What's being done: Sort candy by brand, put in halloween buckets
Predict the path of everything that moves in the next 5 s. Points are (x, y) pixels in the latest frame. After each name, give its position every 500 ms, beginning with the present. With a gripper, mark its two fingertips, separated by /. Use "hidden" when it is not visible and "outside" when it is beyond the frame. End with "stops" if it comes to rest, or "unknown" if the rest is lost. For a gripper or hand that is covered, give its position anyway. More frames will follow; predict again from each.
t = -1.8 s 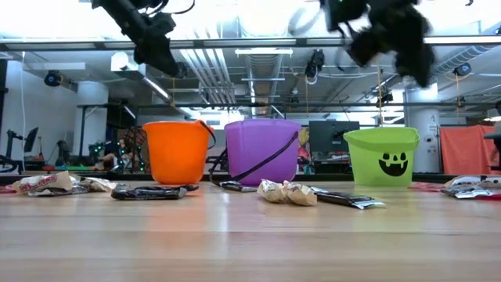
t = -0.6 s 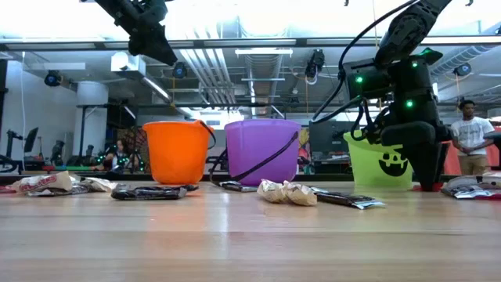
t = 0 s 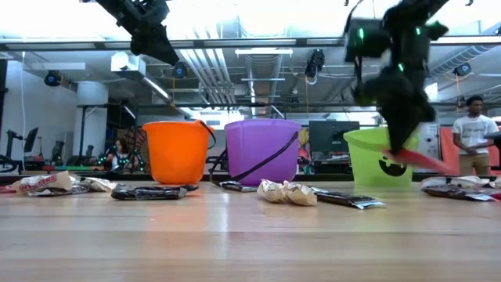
red candy packet: (419, 161) (266, 82) hidden hidden hidden hidden hidden hidden hidden hidden hidden
dark brown chocolate bar: (166, 188) (166, 188) (166, 188) (166, 188) (166, 188) (168, 188) (174, 188) (177, 188) (177, 188) (181, 182) (226, 97)
robot's left gripper: (175, 63)/(177, 61) (180, 57)/(182, 51) (167, 55)/(167, 43) (168, 127)/(166, 115) (166, 173)/(164, 165) (160, 202)/(157, 200) (169, 193)/(169, 193) (179, 158)/(179, 158) (190, 192)/(188, 190) (192, 197)/(192, 197) (253, 68)/(253, 68)
robot's right gripper: (392, 151)/(392, 151) (262, 70)/(262, 70) (259, 97)/(262, 100) (279, 72)/(284, 80) (284, 68)/(288, 75) (284, 68)/(288, 75) (286, 70)/(290, 77) (294, 76)/(297, 83) (297, 80)/(300, 87) (305, 96)/(308, 102) (293, 59)/(295, 70)

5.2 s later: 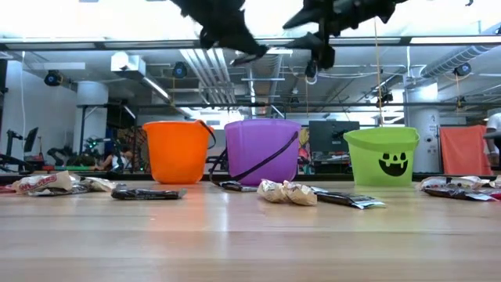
dark brown chocolate bar: (247, 59) (270, 59) (271, 55) (271, 56) (334, 91) hidden hidden hidden hidden hidden hidden
cream Whoppers packet: (452, 183) (452, 183) (452, 183) (452, 183) (452, 183) (452, 183) (452, 183) (452, 183) (452, 183) (452, 183) (363, 104)
robot's left gripper: (260, 53)/(260, 53) (281, 55)/(281, 55) (280, 50)/(280, 50) (277, 51)/(281, 51) (264, 62)/(273, 61) (262, 63)/(271, 63) (220, 46)/(223, 40) (197, 41)/(200, 34) (188, 22)/(190, 16) outside outside
robot's right gripper: (283, 30)/(284, 46) (281, 39)/(284, 55) (282, 46)/(283, 52) (283, 51)/(283, 51) (331, 93)/(331, 93) (378, 108)/(382, 107) (395, 55)/(401, 69) (449, 145)/(455, 148) (427, 171)/(436, 173) (435, 194)/(442, 195) (344, 117)/(346, 121)

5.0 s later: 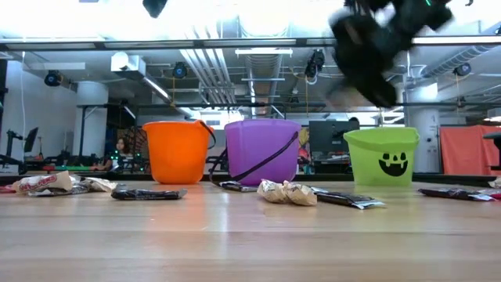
cream Whoppers packet: (356, 98) hidden hidden hidden (179, 110) hidden hidden hidden hidden hidden hidden
red candy packet: (496, 196) (496, 196) (496, 196) (496, 196) (496, 196) (496, 196) (496, 196) (496, 196) (496, 196) (492, 195) (480, 194)
dark candy bar with silver ends: (456, 193) (456, 193) (456, 193) (456, 193) (456, 193) (456, 193) (456, 193) (456, 193) (456, 193) (449, 193) (430, 193)
robot's left gripper: outside (232, 1)/outside outside outside (183, 108)/(185, 107) (174, 123)/(182, 119) (182, 103)/(190, 97) (190, 87)/(197, 80) (190, 87)/(198, 80) (197, 80)/(204, 73) (197, 80)/(204, 72)
robot's right gripper: (326, 100)/(329, 104) outside outside outside (252, 33)/(258, 46) (268, 53)/(275, 65) (402, 71)/(412, 84) outside outside outside (438, 160)/(438, 160)

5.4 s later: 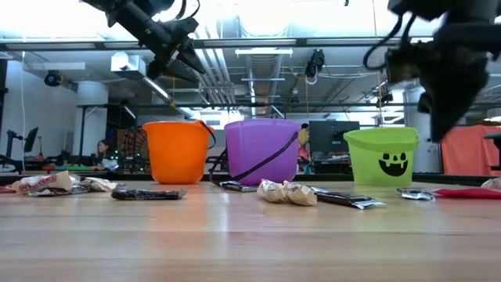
red candy packet: (470, 193) (470, 190) (469, 186) (333, 81) (266, 84) (249, 112) hidden hidden hidden hidden hidden
dark brown chocolate bar: (149, 193) (149, 193) (149, 193) (149, 193) (149, 193) (149, 193) (149, 193) (149, 193) (150, 193) (159, 176) (177, 119)
robot's left gripper: (197, 80)/(204, 73) (197, 79)/(204, 73) (197, 80)/(203, 73) (202, 62)/(201, 49) (169, 71)/(165, 55) (139, 106)/(128, 90) (143, 140)/(131, 126) (142, 190)/(133, 186) (145, 212)/(141, 212) (158, 182)/(158, 182) (198, 92)/(198, 92)
robot's right gripper: (439, 141)/(438, 143) (494, 224)/(481, 217) (470, 197)/(470, 197) (294, 63)/(294, 63) (256, 79)/(259, 82) (254, 98)/(262, 105) (266, 83)/(276, 91) (269, 87)/(279, 94) (270, 88)/(279, 95) (272, 90)/(281, 97) (256, 52)/(265, 74)

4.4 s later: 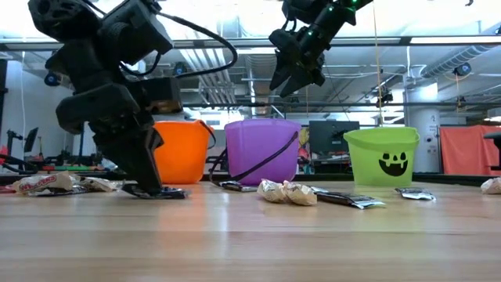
dark brown chocolate bar: (155, 192) (177, 112) (177, 145) (177, 179) (177, 186) (180, 186) (185, 186) (187, 186) (187, 186) (192, 178) (201, 157)
robot's left gripper: (157, 193)/(156, 193) (188, 110)/(188, 110) (214, 71)/(214, 71) (201, 82)/(201, 82) (170, 153)/(171, 153) (172, 191)/(177, 191) (175, 192)/(176, 192) (198, 121)/(198, 121) (192, 170)/(195, 167) (179, 209)/(183, 210) (187, 186)/(187, 186)
robot's right gripper: (272, 90)/(281, 97) (264, 59)/(273, 79) (232, 57)/(243, 80) (230, 70)/(241, 92) (240, 80)/(251, 99) (248, 85)/(257, 103) (249, 86)/(259, 104) (234, 97)/(244, 116) (237, 103)/(247, 121) (243, 107)/(253, 124) (242, 105)/(252, 123)

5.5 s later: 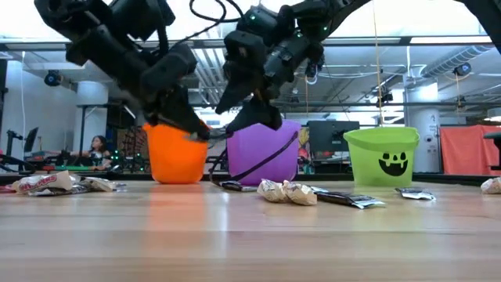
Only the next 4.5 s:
dark brown chocolate bar: (209, 136) (206, 135) (216, 119) (220, 110) (221, 108) (264, 123) (323, 129) (354, 125) hidden hidden
robot's left gripper: (208, 133)/(208, 133) (204, 132)/(204, 132) (213, 112)/(213, 112) (217, 105)/(217, 105) (217, 104)/(217, 104) (213, 107)/(213, 107) (148, 127)/(148, 127) (127, 98)/(127, 98) (107, 106)/(107, 105) (88, 168)/(84, 168)
robot's right gripper: (219, 115)/(228, 131) (224, 107)/(230, 119) (223, 104)/(232, 120) (220, 101)/(222, 107) (223, 105)/(223, 105) (250, 114)/(250, 115) (346, 110)/(346, 110) (371, 116)/(374, 115) (356, 120)/(367, 120) (338, 118)/(349, 119)

